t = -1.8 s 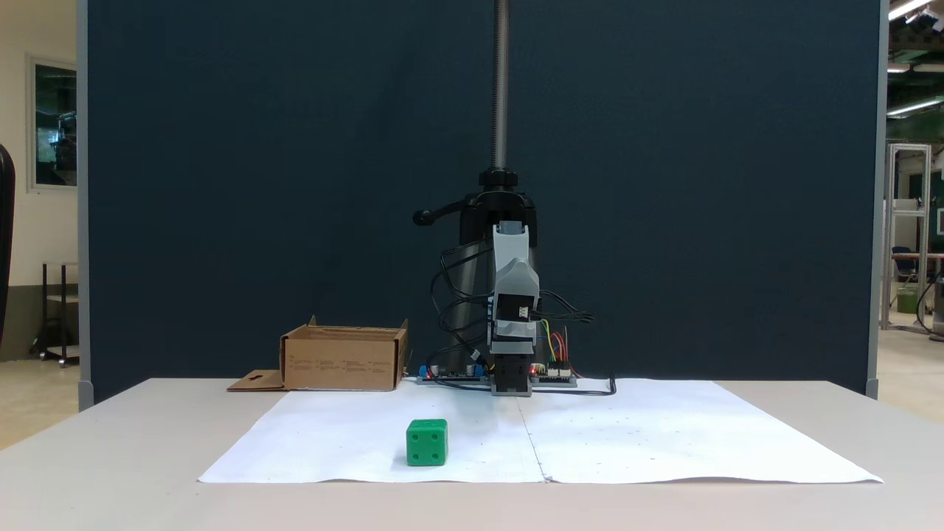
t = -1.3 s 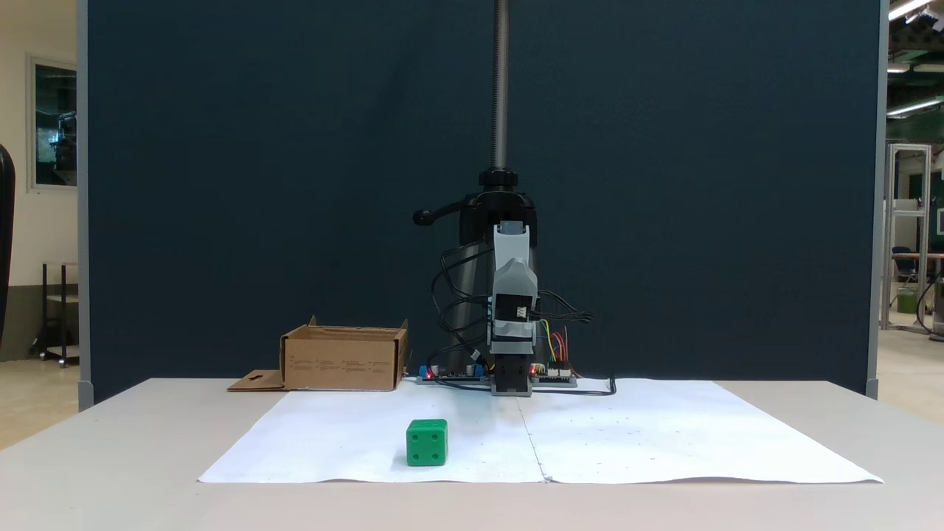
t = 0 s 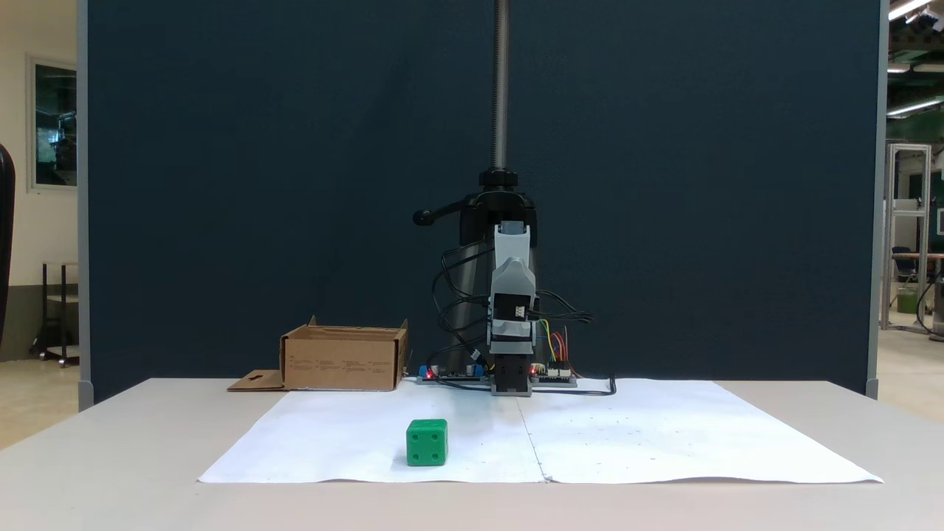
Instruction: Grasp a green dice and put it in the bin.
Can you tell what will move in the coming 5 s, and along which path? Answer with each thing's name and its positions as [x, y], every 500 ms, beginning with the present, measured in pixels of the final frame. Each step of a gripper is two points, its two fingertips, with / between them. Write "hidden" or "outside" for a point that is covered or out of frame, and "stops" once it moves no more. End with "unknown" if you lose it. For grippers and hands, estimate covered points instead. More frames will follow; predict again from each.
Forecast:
gripper: [518, 252]/[517, 300] [518, 243]/[517, 293] [506, 269]/[506, 309] [477, 312]/[485, 329] [434, 352]/[450, 364] [413, 397]/[426, 400] [408, 409]/[419, 411] [420, 424]/[423, 422] [417, 435]/[421, 432] [414, 455]/[418, 448] [405, 468]/[410, 460]

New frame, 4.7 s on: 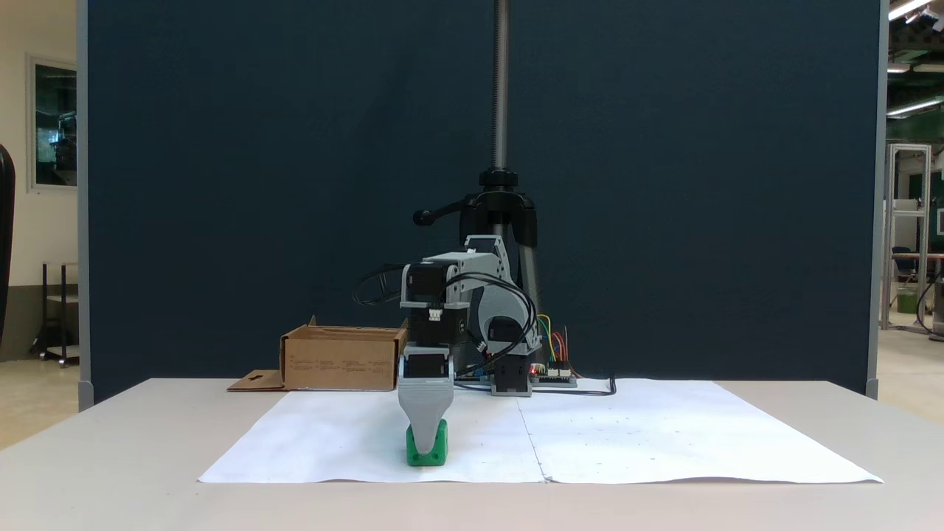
green dice: [426, 442] [426, 442] [427, 439] [423, 438] [351, 342] [320, 280] [330, 276] [337, 287] [348, 305] hidden hidden
gripper: [414, 463]/[418, 454] [405, 473]/[410, 466] [407, 473]/[410, 469] [399, 468]/[402, 465] [305, 345]/[319, 355] [273, 273]/[291, 285] [292, 266]/[309, 277] [305, 285]/[323, 293] [319, 310]/[337, 315] [323, 318]/[341, 322] [310, 317]/[343, 324]

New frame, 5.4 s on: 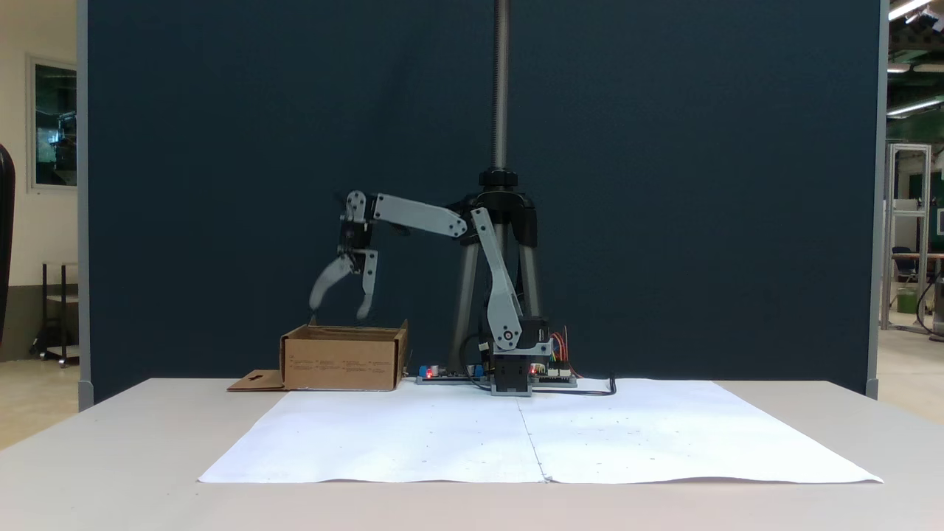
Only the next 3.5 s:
gripper: [299, 303]/[333, 313] [255, 215]/[283, 250] [376, 245]/[397, 289] [524, 319]/[526, 359] [529, 331]/[529, 373] [525, 317]/[527, 365] [517, 279]/[520, 330] [513, 276]/[516, 326]

